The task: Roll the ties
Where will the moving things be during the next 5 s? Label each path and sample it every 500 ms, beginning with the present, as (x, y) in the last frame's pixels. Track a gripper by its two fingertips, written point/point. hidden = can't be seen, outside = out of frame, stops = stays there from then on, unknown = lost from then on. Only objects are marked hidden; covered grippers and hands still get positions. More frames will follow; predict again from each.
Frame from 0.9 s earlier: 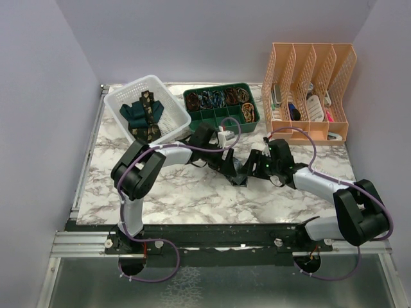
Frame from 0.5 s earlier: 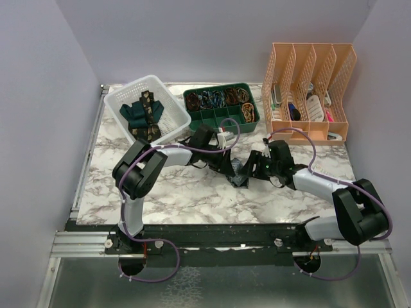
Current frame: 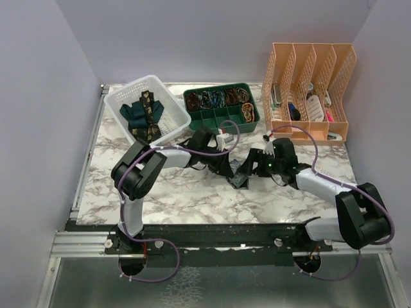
blue-grey patterned tie: (238, 175) (232, 184) (230, 182) (230, 181) (229, 181) (229, 181) (229, 172) (230, 146) (230, 121) (230, 113) (233, 115)
robot's left gripper: (231, 174)/(233, 176) (225, 182)/(227, 185) (223, 179)/(225, 183) (223, 180)/(225, 183) (223, 180)/(225, 183) (223, 180)/(224, 184) (214, 163)/(224, 178) (197, 139)/(214, 152) (173, 134)/(194, 141) (169, 136)/(190, 142) (169, 136)/(190, 142)
robot's right gripper: (238, 170)/(252, 171) (237, 173)/(247, 164) (231, 185)/(235, 172) (228, 182)/(229, 168) (227, 191)/(224, 179) (225, 187)/(224, 182) (225, 183)/(225, 178) (227, 167)/(229, 163) (228, 123)/(233, 122) (225, 109)/(230, 108) (229, 110)/(235, 109)

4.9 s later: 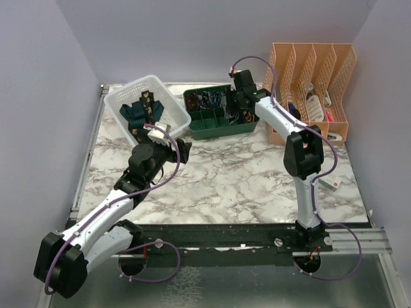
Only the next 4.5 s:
blue-grey patterned tie: (232, 114) (237, 116) (237, 117) stops
robot's right gripper: (228, 110)/(234, 109) (234, 112)/(240, 111) (235, 119)/(240, 118) (235, 119)/(240, 118) (235, 126)/(240, 124) (234, 126)/(241, 124) (231, 123)/(244, 119) (232, 122)/(246, 117) (235, 117)/(242, 115) (232, 120)/(244, 117)

